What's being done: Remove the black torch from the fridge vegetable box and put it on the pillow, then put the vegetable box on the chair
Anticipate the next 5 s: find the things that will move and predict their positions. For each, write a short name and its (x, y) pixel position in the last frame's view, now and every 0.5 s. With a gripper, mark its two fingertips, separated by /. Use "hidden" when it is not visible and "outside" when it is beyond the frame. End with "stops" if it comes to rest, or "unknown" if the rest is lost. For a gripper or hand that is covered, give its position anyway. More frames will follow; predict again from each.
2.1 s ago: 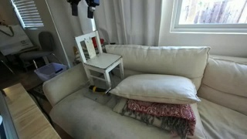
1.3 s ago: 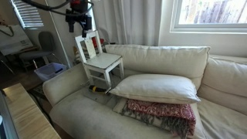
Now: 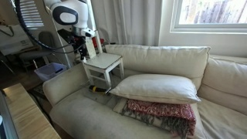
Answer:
gripper: (82, 60)/(76, 54) (82, 74)/(78, 67) (88, 77)/(85, 70) (88, 80)/(86, 72) (90, 83)/(90, 78) (93, 86)/(94, 81) (95, 90)/(96, 85) (97, 90)/(99, 85) (97, 90)/(99, 85) (96, 92)/(98, 86) (96, 93)/(98, 87)

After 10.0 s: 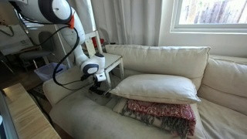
black and yellow torch: (98, 92) (98, 92) (98, 92) (98, 93) (97, 93) (97, 94) (97, 94) (97, 93) (98, 91) (99, 88) (98, 84)
gripper: (95, 93)/(99, 87) (96, 95)/(99, 88) (97, 95)/(98, 88) (97, 95)/(97, 89) (98, 96)/(101, 88) (98, 96)/(102, 89) (95, 98)/(98, 94) (96, 97)/(98, 94) (99, 95)/(101, 92) (99, 90)/(101, 87) (97, 87)/(99, 83)

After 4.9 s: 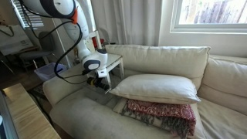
black and yellow torch: (98, 84) (95, 80) (95, 78) (107, 73) (121, 69) (134, 67) (141, 71) (144, 77) stops
gripper: (97, 87)/(100, 84) (94, 84)/(96, 81) (93, 81)/(96, 77) (94, 80)/(97, 76) (116, 76)/(118, 73) (133, 70)/(134, 66) (141, 75)/(142, 71) (144, 80)/(145, 76) (145, 79)/(148, 72) (143, 77)/(146, 70) (135, 72)/(136, 67)

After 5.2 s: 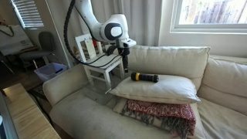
clear plastic vegetable box: (98, 92) (98, 92) (98, 92) (98, 92) (98, 92) (98, 92) (98, 92) (97, 91) (95, 90) (93, 89) (88, 84)
gripper: (128, 72)/(127, 67) (113, 73)/(112, 68) (112, 74)/(109, 69) (104, 82)/(97, 77) (103, 83)/(96, 79) (102, 87)/(94, 83) (106, 90)/(98, 86) (107, 94)/(101, 91) (106, 94)/(104, 93) (104, 92)/(104, 92) (99, 91)/(98, 90)

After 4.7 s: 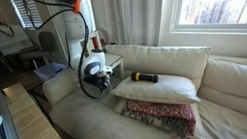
clear plastic vegetable box: (92, 88) (86, 81) (79, 73) (74, 65) (82, 62) (90, 59) (97, 57) (100, 58) stops
gripper: (102, 91)/(101, 91) (95, 89)/(94, 89) (91, 80)/(90, 80) (92, 69)/(91, 69) (98, 58)/(97, 58) (104, 55)/(103, 54) (107, 57)/(107, 57) (111, 57)/(111, 57) (114, 53)/(110, 53) (113, 46)/(104, 45) (99, 40)/(89, 39)

